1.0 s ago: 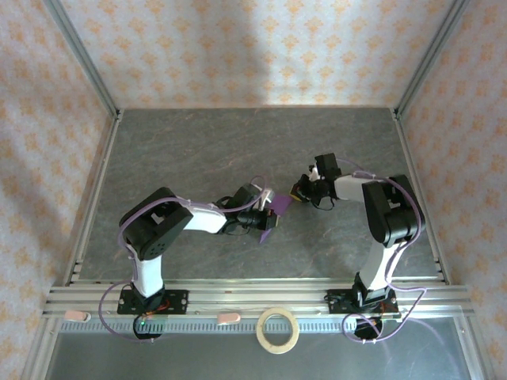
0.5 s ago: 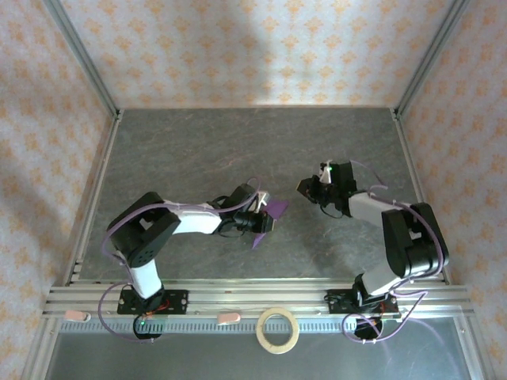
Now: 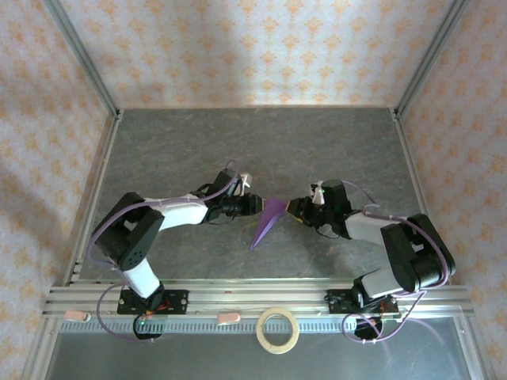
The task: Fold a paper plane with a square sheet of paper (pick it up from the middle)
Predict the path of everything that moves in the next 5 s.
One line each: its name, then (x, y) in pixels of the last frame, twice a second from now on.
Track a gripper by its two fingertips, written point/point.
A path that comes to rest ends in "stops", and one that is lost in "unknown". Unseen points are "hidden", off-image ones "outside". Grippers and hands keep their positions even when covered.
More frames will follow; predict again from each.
purple paper plane: (269, 218) (268, 218) (262, 210) (252, 207) (251, 211) (250, 212) (250, 212) (250, 212) (249, 211) (245, 208) (241, 205)
robot's left gripper: (255, 207)/(262, 206) (261, 216)/(267, 216) (257, 200)/(258, 200) (249, 203)/(249, 203) (242, 208)/(251, 208) (237, 211)/(251, 210) (240, 217)/(251, 216) (244, 219)/(250, 219) (247, 222)/(249, 222) (243, 211)/(244, 211) (237, 213)/(238, 213)
robot's right gripper: (286, 209)/(291, 213) (285, 209)/(291, 213) (283, 204)/(290, 210) (258, 205)/(264, 209) (259, 214)/(260, 214) (259, 214)/(260, 214) (259, 214)/(260, 214) (259, 214)/(260, 214) (258, 213)/(261, 215) (281, 197)/(289, 203) (285, 206)/(294, 212)

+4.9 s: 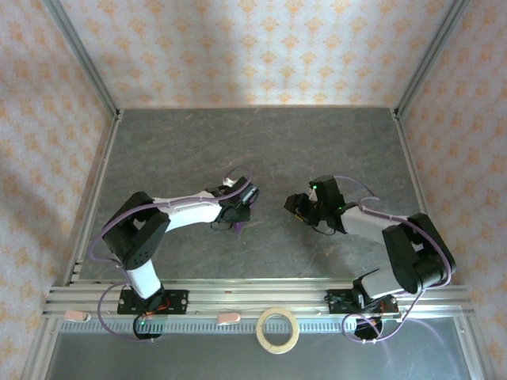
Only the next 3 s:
robot's left gripper: (237, 213)/(238, 213) (235, 214)/(239, 214) (232, 215)/(243, 215) (230, 205)/(244, 204) (168, 191)/(194, 185) (153, 183)/(178, 180) (147, 178)/(174, 174)
robot's right gripper: (285, 206)/(294, 212) (285, 206)/(294, 212) (287, 204)/(296, 210) (306, 182)/(325, 190) (349, 187)/(376, 197) (344, 174)/(370, 180) (343, 172)/(369, 178)

